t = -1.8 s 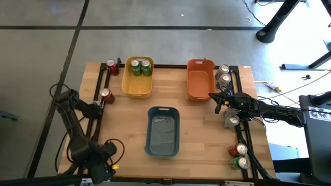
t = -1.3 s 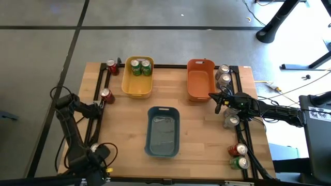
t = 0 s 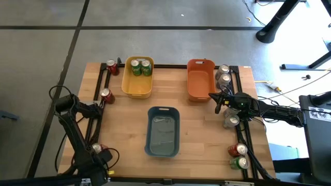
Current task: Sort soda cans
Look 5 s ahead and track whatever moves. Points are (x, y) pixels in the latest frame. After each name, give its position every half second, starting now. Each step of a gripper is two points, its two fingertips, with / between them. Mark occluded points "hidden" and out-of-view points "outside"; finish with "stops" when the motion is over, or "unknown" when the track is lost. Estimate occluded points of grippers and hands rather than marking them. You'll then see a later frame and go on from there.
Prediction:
green soda can: hidden hidden hidden hidden (131, 134) (135, 104) (134, 82) (133, 77) stops
robot's left gripper: (93, 161)/(98, 172) (94, 162)/(99, 172) (98, 160)/(104, 170) (113, 150)/(118, 159) (126, 128)/(130, 138) (130, 98)/(135, 106) (128, 76)/(134, 83) (129, 71)/(135, 78) stops

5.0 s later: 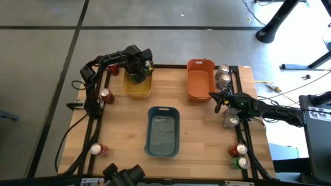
robot's left gripper: (129, 72)/(136, 80) (129, 65)/(137, 74) (131, 65)/(139, 74) (140, 80)/(146, 91) (146, 88)/(150, 99) (146, 90)/(150, 101) (147, 89)/(151, 100) stops
robot's right gripper: (209, 94)/(209, 93) (209, 93)/(209, 93) (208, 93)/(208, 93) (211, 98)/(211, 91) (203, 110)/(202, 102) (202, 135)/(201, 125) (212, 153)/(212, 142) (229, 163)/(231, 152) (243, 170)/(244, 159) stops

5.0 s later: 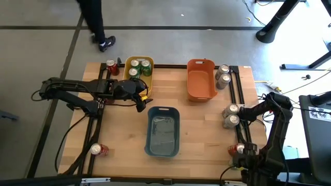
green soda can: hidden hidden hidden hidden hidden hidden hidden hidden hidden (234, 174) (225, 171)
robot's right gripper: (243, 169)/(244, 158) (242, 172)/(243, 156) (240, 173)/(241, 157) (241, 177)/(242, 161) (238, 179)/(237, 162) (238, 183)/(238, 168) (235, 184)/(235, 168) (232, 184)/(232, 168) (233, 182)/(234, 167) (235, 180)/(235, 168) (223, 179)/(224, 166)

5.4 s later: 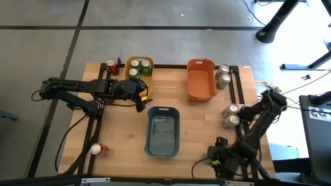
green soda can: (212, 161) (193, 125) (181, 101) (170, 84) (169, 79) (173, 83) (170, 83) stops
robot's left gripper: (148, 88)/(152, 99) (148, 88)/(152, 100) (144, 86)/(149, 98) (141, 80)/(148, 90) (141, 80)/(147, 89) (141, 80)/(147, 89) (141, 80)/(147, 90) (142, 80)/(148, 89) (156, 78)/(162, 87) (163, 73)/(170, 80) (166, 75)/(172, 82)
robot's right gripper: (211, 165)/(212, 152) (192, 133)/(194, 120) (176, 96)/(179, 85) (165, 82)/(168, 72) (172, 80)/(175, 72) (175, 87)/(178, 79) (171, 89)/(174, 79) (175, 87)/(177, 79) (188, 82)/(190, 72) (186, 81)/(189, 70) (185, 83)/(189, 74)

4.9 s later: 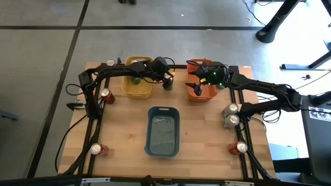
green soda can: (168, 83) (168, 83) (168, 82) (161, 77) (147, 74) stops
robot's left gripper: (165, 75)/(171, 82) (166, 76)/(172, 83) (167, 76)/(172, 82) (157, 67)/(163, 74) (144, 64)/(151, 70) (142, 67)/(150, 72) (142, 69)/(149, 74) stops

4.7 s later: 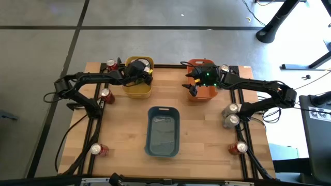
red soda can: (108, 96) (108, 96) (108, 96) (108, 96) (108, 96) (108, 96) (108, 96) (108, 96) (111, 95) (115, 94) (121, 94)
robot's left gripper: (143, 69)/(150, 74) (142, 69)/(150, 75) (137, 68)/(145, 75) (127, 76)/(136, 85) (110, 83)/(119, 92) (104, 85)/(113, 94) (102, 89)/(110, 98) (100, 91)/(108, 100) (102, 92)/(107, 99) (109, 88)/(114, 96) (118, 86)/(123, 93)
robot's right gripper: (182, 85)/(186, 76) (182, 85)/(186, 76) (182, 85)/(186, 76) (182, 85)/(186, 76) (182, 85)/(186, 76) (183, 86)/(186, 77) (183, 86)/(186, 77) (183, 86)/(186, 77) (182, 93)/(184, 84) (193, 107)/(193, 96) (193, 112)/(193, 100)

